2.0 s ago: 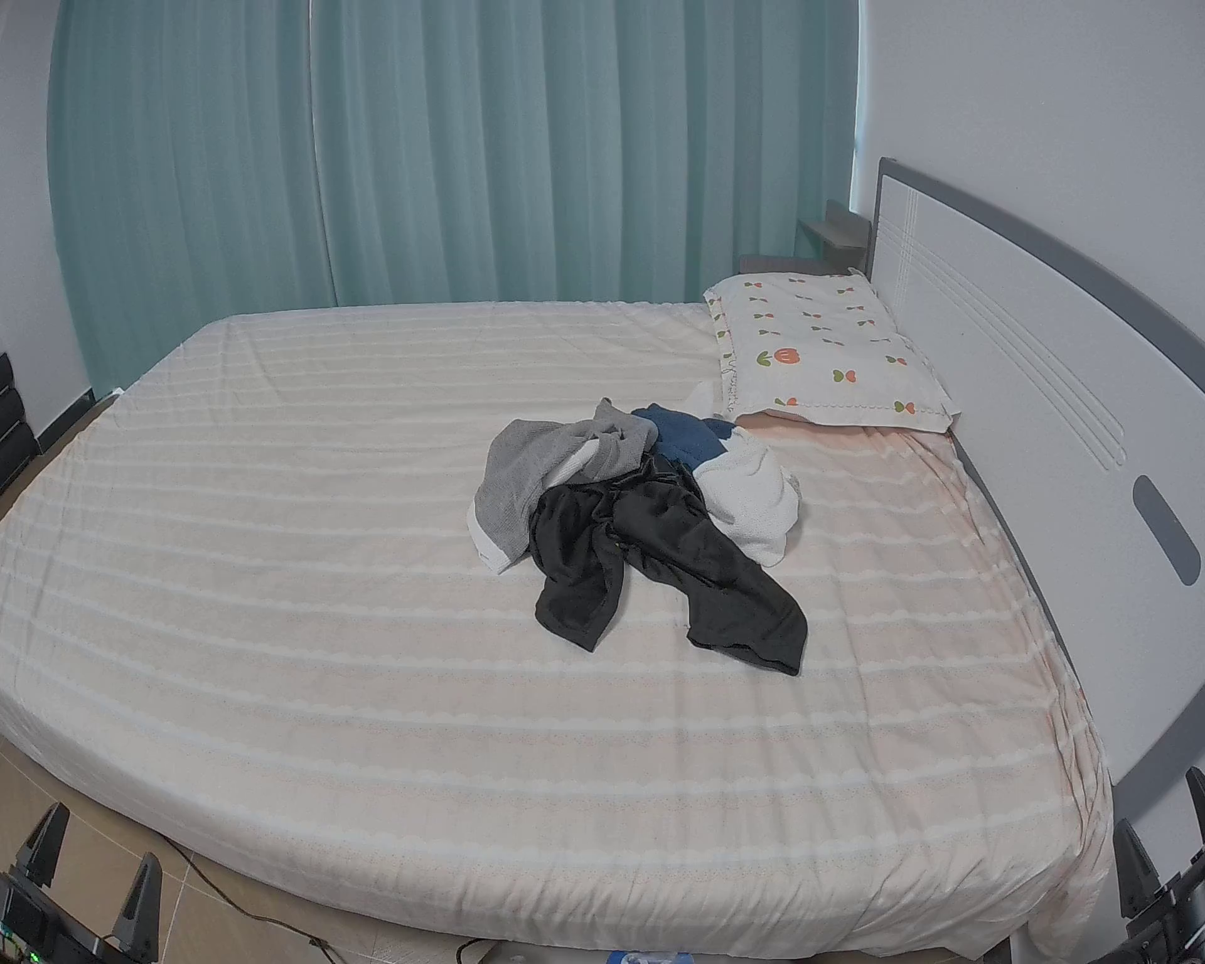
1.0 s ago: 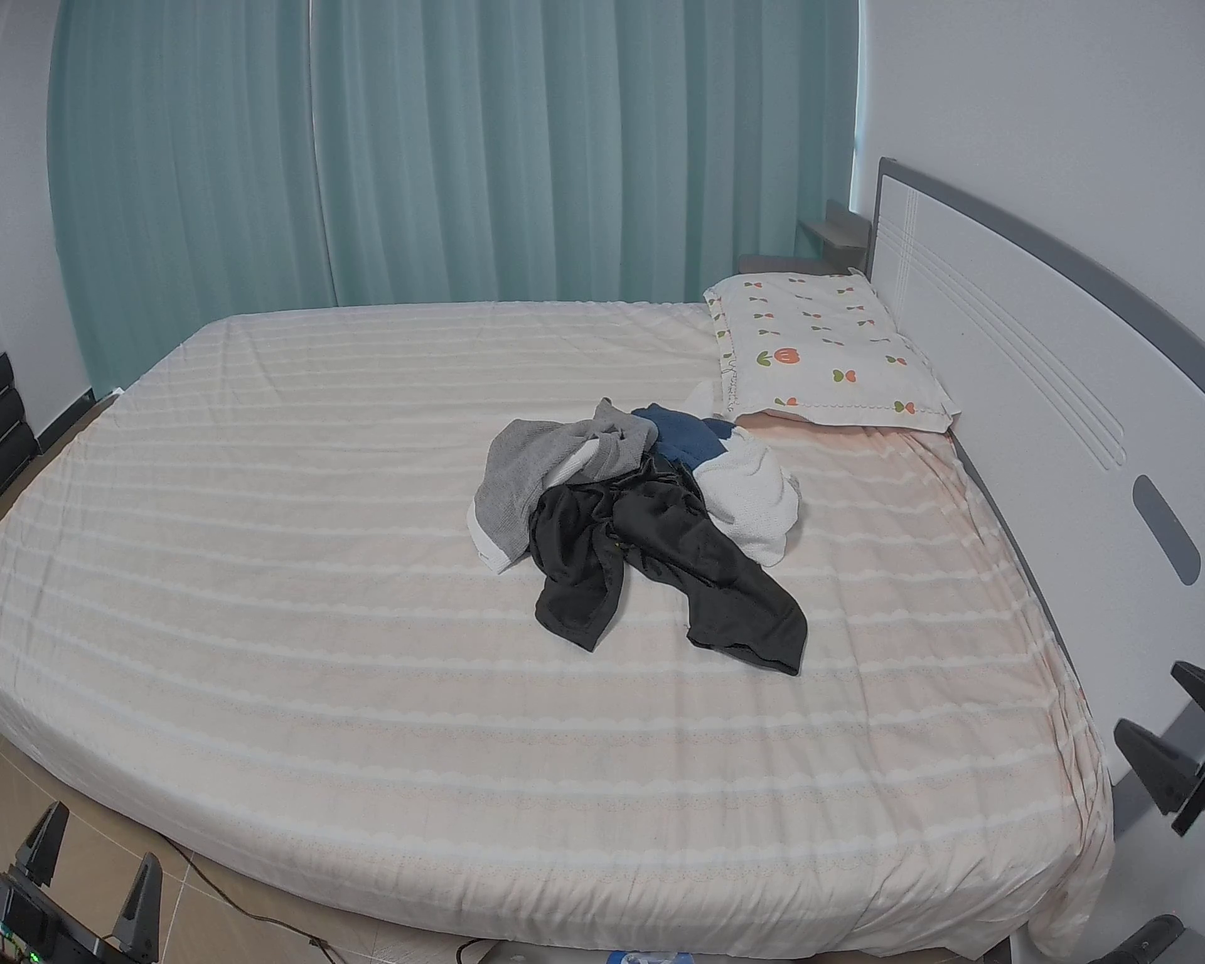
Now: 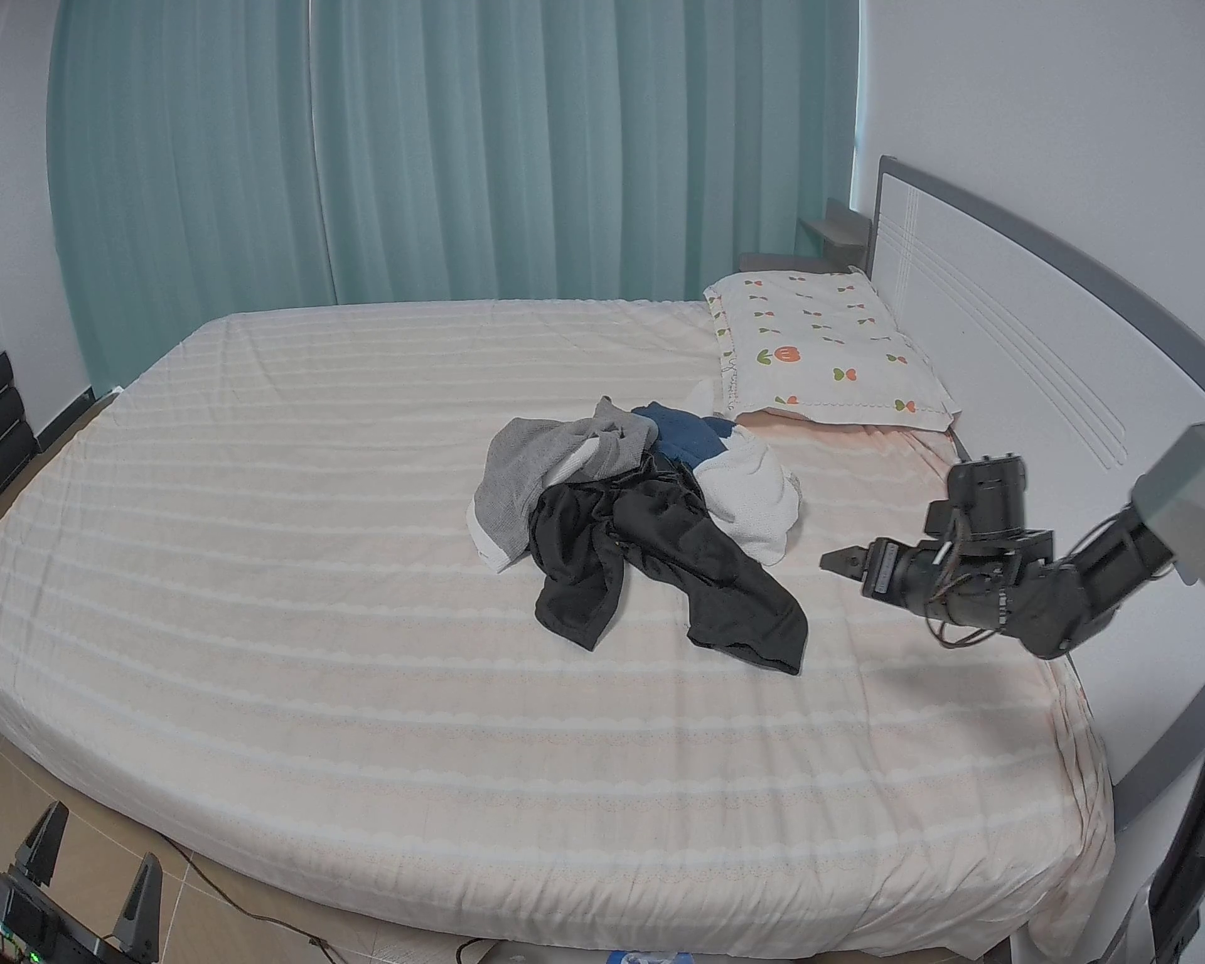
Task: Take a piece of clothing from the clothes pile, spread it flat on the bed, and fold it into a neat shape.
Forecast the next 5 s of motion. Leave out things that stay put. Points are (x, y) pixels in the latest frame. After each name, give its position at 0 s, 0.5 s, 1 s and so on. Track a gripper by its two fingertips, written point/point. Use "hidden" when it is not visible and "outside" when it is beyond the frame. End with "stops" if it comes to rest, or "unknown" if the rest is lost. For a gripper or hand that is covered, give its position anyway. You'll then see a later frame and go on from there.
black T-shirt: (663, 563) (663, 563) (663, 563) (663, 563) (664, 565) (671, 573) (693, 597) (710, 612) (710, 618) stops
robot's left gripper: (64, 804)/(150, 855) (64, 805)/(152, 856) (64, 805)/(152, 856) (64, 805)/(151, 856) (64, 805)/(150, 855) (63, 804)/(150, 855) (62, 802)/(151, 856) (1, 732)/(71, 777) (121, 709)/(215, 763) (297, 662)/(402, 693) (494, 648)/(603, 671)
robot's right gripper: (827, 559)/(898, 583) (742, 599)/(805, 633) (750, 601)/(812, 634) (734, 590)/(797, 618) (755, 615)/(759, 617) (758, 616)/(762, 618) (821, 587)/(823, 590) (843, 581)/(844, 583) (839, 591)/(840, 593) (834, 602)/(836, 604) (833, 600)/(835, 602)

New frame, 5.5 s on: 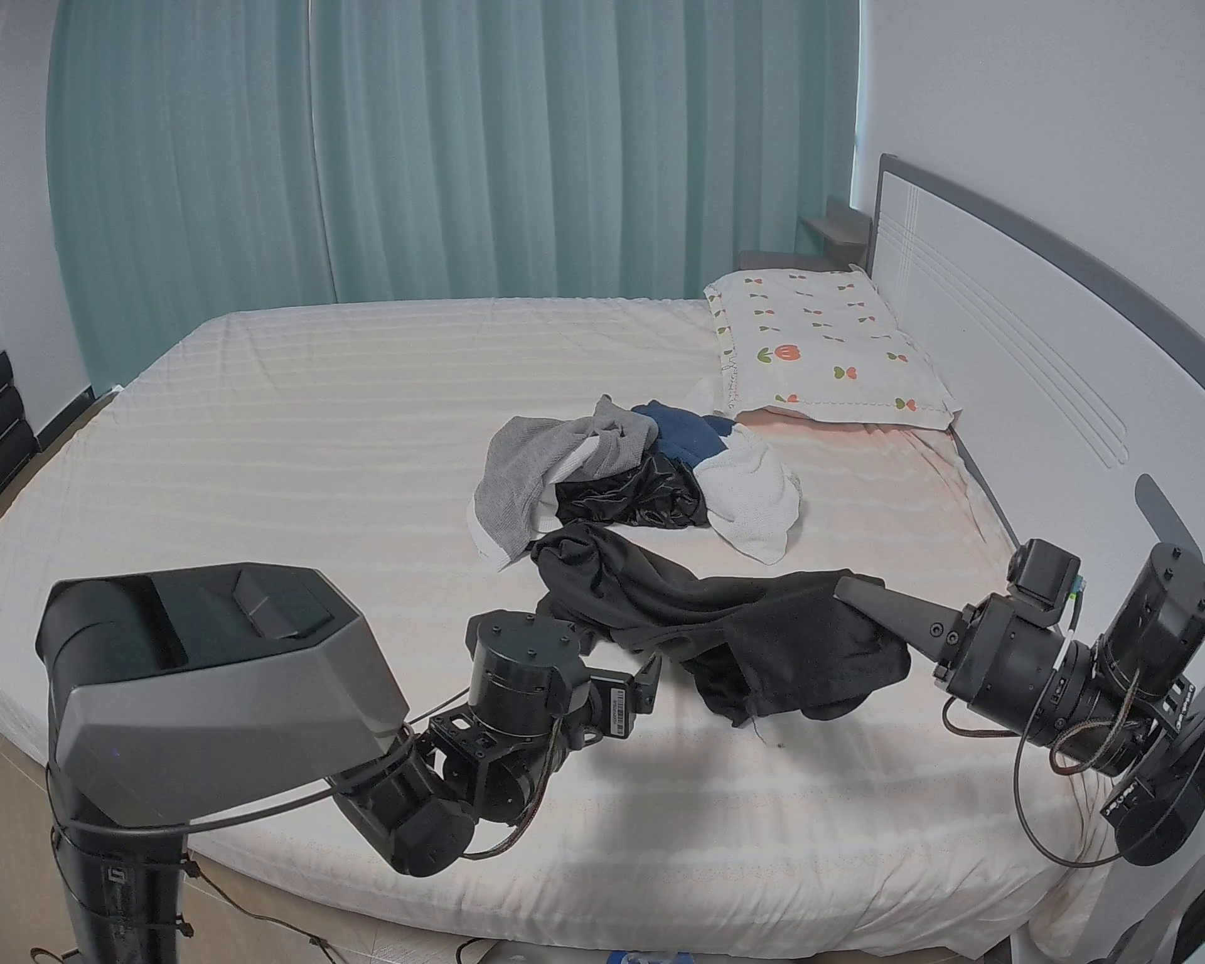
black T-shirt: (723, 623) (746, 615) (767, 593) (771, 584) (745, 624) (704, 652) (674, 658) (660, 683) (647, 679) (644, 670) (641, 668)
robot's left gripper: (548, 642)/(651, 656) (574, 626)/(672, 627) (540, 637)/(631, 630) (540, 658)/(619, 648) (539, 618)/(545, 617) (468, 497)/(474, 494) (419, 537)/(425, 534) (434, 637)/(440, 633) (437, 681)/(442, 677) (437, 674)/(442, 670) (425, 650)/(429, 646)
robot's right gripper: (849, 577)/(850, 579) (876, 552)/(876, 554) (886, 432)/(885, 434) (894, 355)/(893, 359) (867, 444)/(868, 447) (868, 394)/(870, 397) (879, 479)/(881, 482) (861, 561)/(863, 564) (838, 589)/(841, 592) stops

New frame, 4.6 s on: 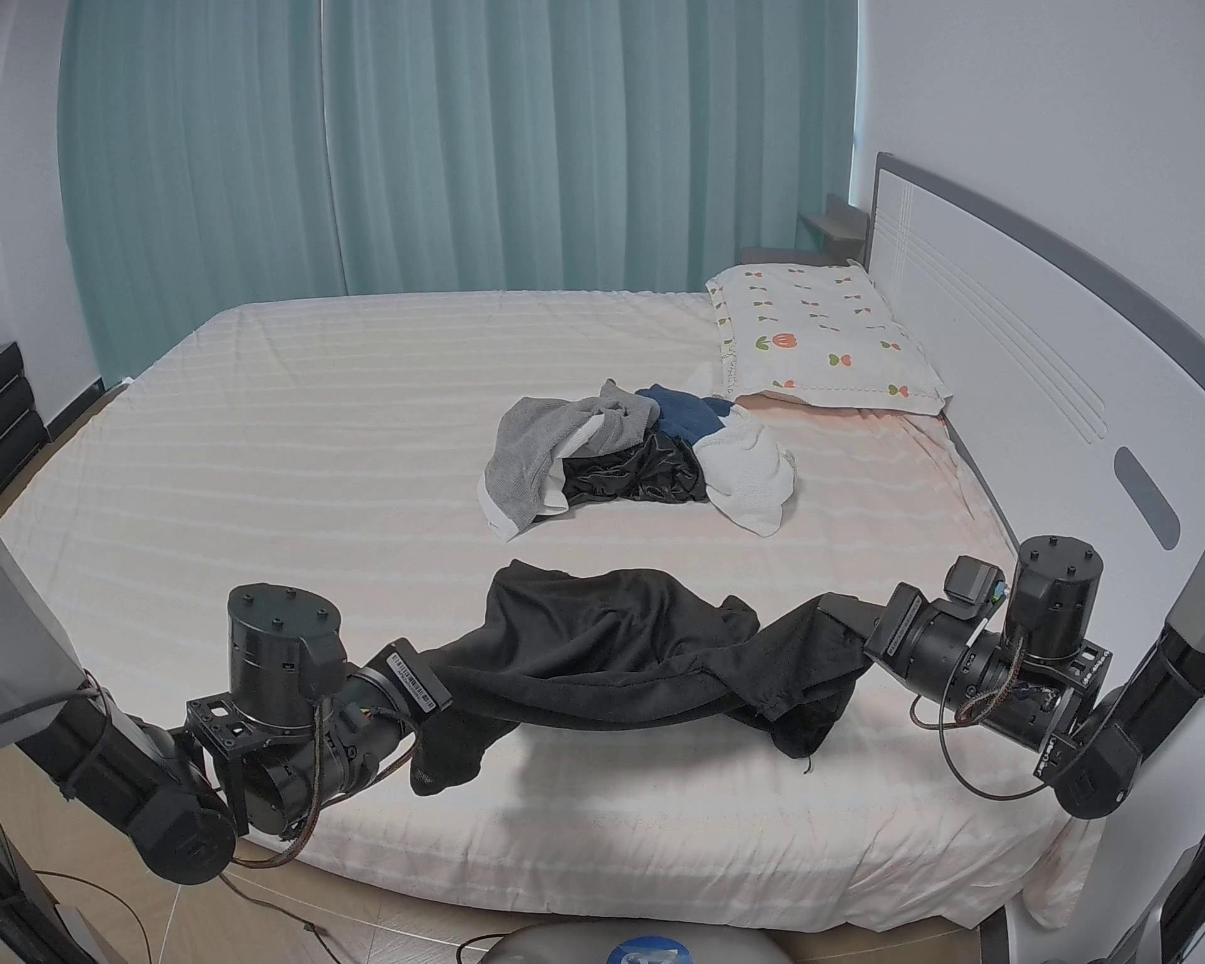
black T-shirt: (644, 668) (640, 668) (654, 675) (665, 681) (670, 683) (674, 682) (674, 685) (674, 689) (676, 679) (677, 619) (670, 510)
robot's left gripper: (435, 670)/(440, 666) (422, 645)/(426, 641) (414, 630)/(418, 625) (409, 625)/(414, 620) (409, 626)/(414, 622) (410, 628)/(414, 623) (410, 629)/(415, 625) (413, 635)/(418, 630) (418, 643)/(423, 638) (392, 561)/(397, 555) (344, 378)/(349, 370)
robot's right gripper: (830, 594)/(833, 597) (834, 583)/(837, 586) (841, 553)/(844, 555) (842, 551)/(845, 554) (841, 549)/(844, 552) (843, 538)/(846, 541) (842, 539)/(845, 542) (844, 554)/(847, 557) (840, 554)/(844, 556) (953, 487)/(955, 489) (1071, 156)/(1072, 163)

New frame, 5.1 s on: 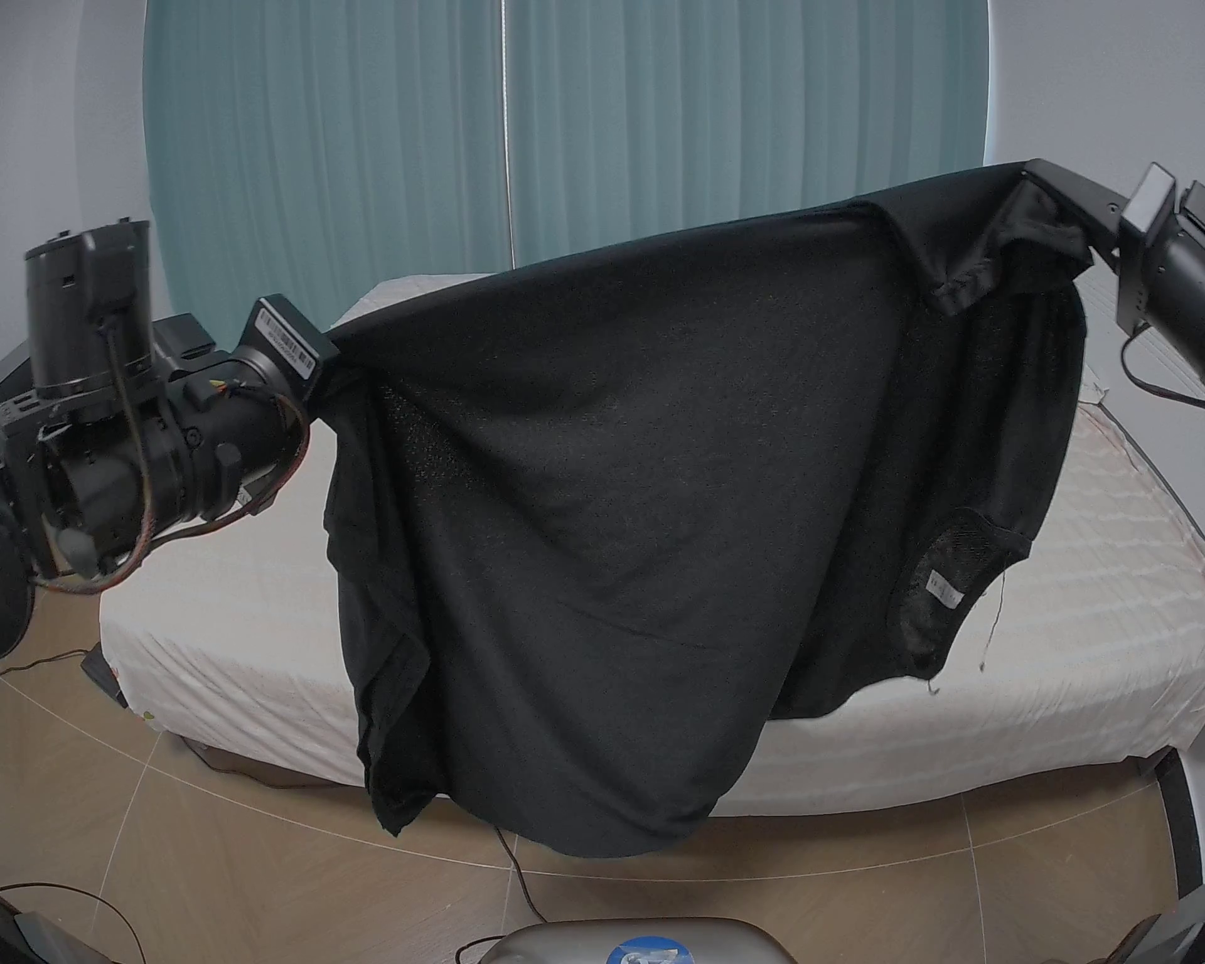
black T-shirt: (668, 488) (691, 532) (689, 582) (679, 645) (666, 697) stops
robot's left gripper: (353, 372)/(357, 364) (408, 411)/(412, 405) (454, 441)/(458, 436) (478, 490)/(486, 480) (454, 557)/(506, 497) (432, 570)/(485, 513) (432, 550)/(481, 485) (417, 546)/(457, 476) (400, 623)/(444, 551) (382, 699)/(413, 618) (386, 729)/(417, 649)
robot's right gripper: (1038, 163)/(1040, 169) (950, 205)/(952, 210) (903, 279)/(906, 282) (876, 378)/(883, 385) (834, 457)/(885, 496) (846, 505)/(897, 543) (850, 551)/(901, 588) (859, 606)/(910, 641) (886, 671)/(936, 705) (887, 722)/(936, 755) (865, 736)/(912, 763)

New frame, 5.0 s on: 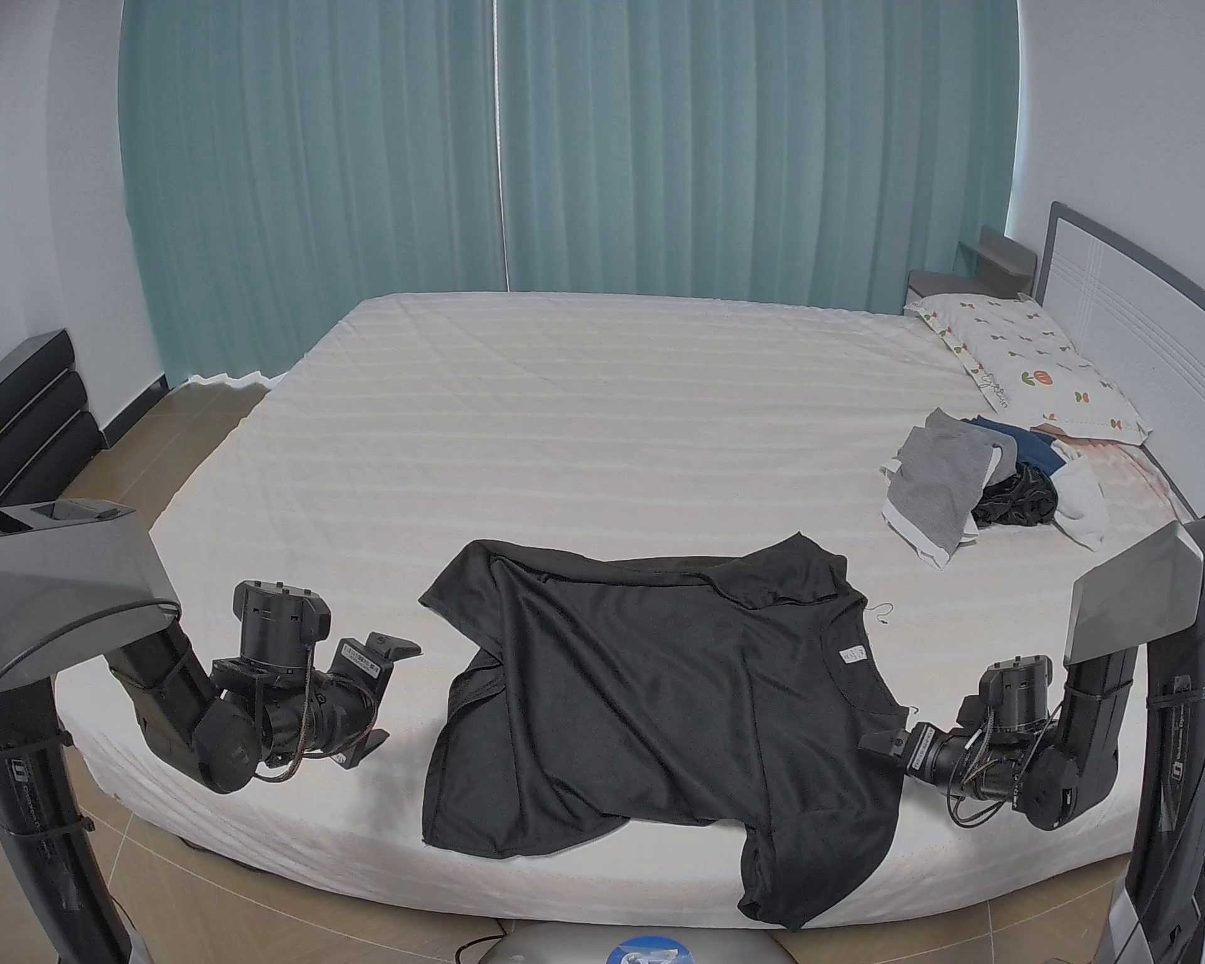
black T-shirt: (665, 706) (673, 706) (686, 705) (702, 703) (712, 701) (716, 700) (715, 698) (715, 681) (714, 665) stops
robot's left gripper: (386, 729)/(417, 649) (389, 738)/(424, 661) (390, 750)/(431, 677) (394, 774)/(445, 710) (405, 793)/(464, 734) (409, 799)/(471, 744) (409, 798)/(470, 743) (415, 798)/(478, 743) (439, 785)/(505, 734) (458, 774)/(495, 751) (450, 770)/(455, 767)
robot's right gripper: (865, 736)/(912, 763) (918, 760)/(921, 762) (964, 749)/(967, 751) (992, 726)/(994, 727) (1010, 707)/(1013, 708) (1002, 704)/(1018, 718) (982, 690)/(1021, 723) (978, 688)/(1017, 721) (968, 704)/(1008, 735) (952, 738)/(996, 761) (930, 769)/(980, 785)

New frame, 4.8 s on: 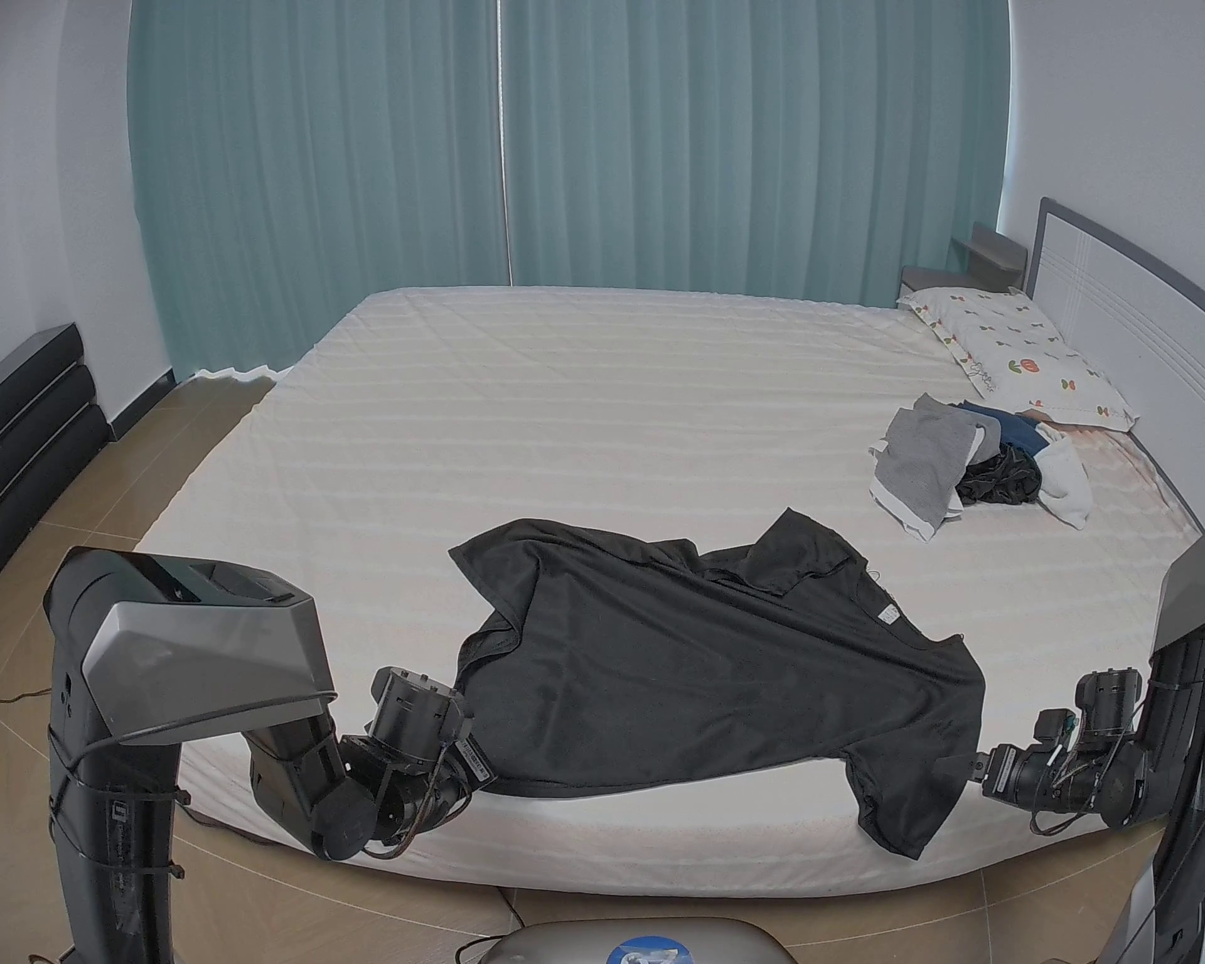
black T-shirt: (714, 665) (708, 665) (708, 665) (704, 672) (695, 684) (690, 691) (689, 691) (688, 724) (689, 769) stops
robot's left gripper: (464, 769)/(469, 766) (432, 766)/(436, 763) (428, 769)/(432, 766) (417, 786)/(422, 783) (377, 811)/(382, 809) (375, 815)/(408, 803) (361, 782)/(430, 733) (364, 760)/(422, 700) (369, 755)/(424, 693) (383, 709)/(429, 640) (401, 625)/(446, 564)
robot's right gripper: (940, 760)/(987, 779) (920, 766)/(972, 779) (940, 788)/(943, 789) (942, 812)/(945, 812) (927, 836)/(930, 836) (912, 822)/(936, 823) (911, 755)/(959, 780) (919, 699)/(957, 740) (915, 704)/(954, 745) (908, 713)/(946, 755) (905, 718)/(943, 760)

